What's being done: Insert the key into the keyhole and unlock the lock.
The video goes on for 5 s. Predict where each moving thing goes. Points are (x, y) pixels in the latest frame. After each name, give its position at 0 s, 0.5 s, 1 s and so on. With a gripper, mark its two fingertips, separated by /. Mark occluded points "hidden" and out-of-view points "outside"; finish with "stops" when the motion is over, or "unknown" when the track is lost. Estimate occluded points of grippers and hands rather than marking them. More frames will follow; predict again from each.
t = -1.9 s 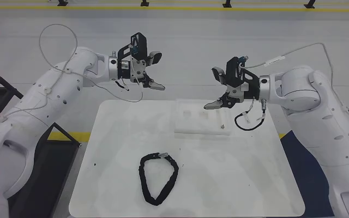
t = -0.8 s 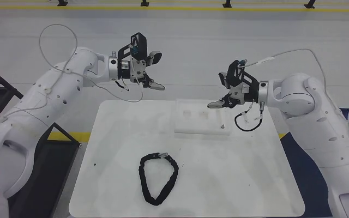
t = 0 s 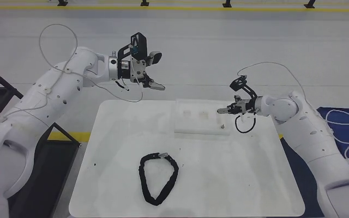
small metal key: (222, 127) (222, 127) (222, 127) (222, 127) hidden (222, 127) (222, 127) (222, 126) (218, 123) (209, 123) (202, 122)
robot's right gripper: (221, 111)/(237, 99) (216, 115)/(236, 112) (216, 114)/(240, 116) (215, 115)/(239, 115) (211, 127)/(237, 123) (220, 126)/(232, 124) (223, 125)/(229, 124) (226, 125)/(227, 125) (225, 121)/(225, 121) (214, 120)/(214, 120) (204, 121)/(204, 121)

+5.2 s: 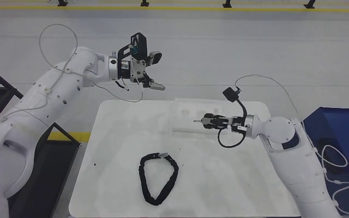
small metal key: (200, 121) (206, 113) (206, 113) (206, 113) (206, 113) (206, 113) (206, 113) (206, 113) (206, 113) (206, 113) (205, 122)
black chain lock: (159, 178) (159, 178) (159, 178) (159, 178) (159, 178) (159, 178) (159, 178) (159, 178) (160, 173) (161, 167) (172, 152)
robot's left gripper: (165, 57)/(168, 92) (165, 57)/(168, 92) (165, 94)/(164, 125) (166, 120)/(162, 149) (166, 125)/(162, 154) (164, 131)/(164, 159) (165, 136)/(165, 165) (167, 143)/(165, 168) (169, 158)/(169, 158) (173, 144)/(173, 145) (182, 132)/(182, 133)
robot's right gripper: (204, 119)/(205, 119) (211, 111)/(212, 111) (211, 111)/(212, 111) (211, 111)/(212, 111) (211, 111)/(212, 111) (211, 111)/(212, 111) (211, 111)/(212, 111) (211, 111)/(212, 111) (211, 111)/(212, 111) (211, 111)/(212, 111) (209, 124)/(209, 124)

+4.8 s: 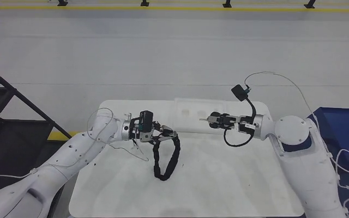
small metal key: (206, 119) (204, 127) (203, 130) (205, 132) (205, 135) stops
black chain lock: (166, 154) (181, 149) (186, 143) (186, 141) (188, 142) (190, 143) (191, 144) stops
robot's left gripper: (178, 135)/(178, 136) (195, 133)/(195, 134) (198, 133)/(198, 134) (197, 127)/(197, 128) (200, 130)/(200, 131) (202, 133)/(202, 134) (202, 135)/(202, 136) (203, 135)/(203, 137) stops
robot's right gripper: (210, 117)/(211, 117) (208, 129)/(208, 129) (208, 128)/(209, 128) (210, 130)/(210, 130) (210, 133)/(210, 133) (209, 134)/(209, 133) (208, 135)/(208, 135) (207, 134)/(207, 134) (208, 132)/(209, 132) (209, 131)/(209, 130) (209, 129)/(209, 129)

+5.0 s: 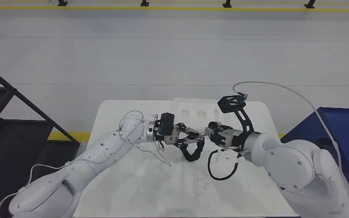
small metal key: (204, 134) (201, 152) (197, 170) (196, 173) (197, 171) stops
black chain lock: (193, 146) (192, 146) (192, 147) (184, 142) (173, 136) (159, 130) (157, 130) stops
robot's left gripper: (205, 136)/(205, 137) (206, 136)/(206, 138) (204, 133)/(204, 134) (198, 124)/(198, 125) (184, 115)/(184, 116) (167, 115)/(167, 116) (161, 114)/(162, 115) stops
robot's right gripper: (209, 129)/(209, 129) (209, 127)/(209, 127) (207, 127)/(208, 127) (213, 116)/(213, 116) (219, 122)/(219, 122) (209, 142)/(209, 142) (202, 155)/(202, 155) (198, 163)/(198, 163) (196, 163)/(197, 163) (195, 166)/(202, 164) (193, 169)/(200, 167)

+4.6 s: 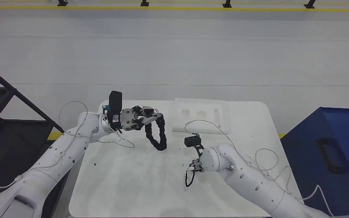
small metal key: (197, 169) (196, 170) (195, 171) (194, 171) (194, 172) (194, 172) (194, 172) (192, 173) (191, 173) (191, 173) (188, 174)
robot's right gripper: (194, 167)/(202, 165) (193, 169)/(200, 167) (192, 171)/(200, 169) (194, 171)/(197, 170) (195, 171)/(195, 171) (192, 170)/(193, 170) (192, 170)/(199, 168) (189, 170)/(197, 168) (188, 171)/(194, 170) (187, 172)/(193, 171) (189, 171)/(192, 171)

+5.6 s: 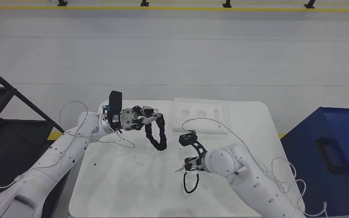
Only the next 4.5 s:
small metal key: (181, 169) (204, 141) (219, 120) (219, 121) (219, 122) (219, 123) stops
robot's right gripper: (189, 166)/(189, 166) (207, 137)/(207, 137) (224, 115)/(224, 115) (227, 112)/(228, 112) (225, 116)/(225, 116) (224, 115)/(224, 115) (226, 117)/(226, 117) (228, 117)/(228, 117) (228, 117)/(228, 117) (226, 120)/(227, 120)

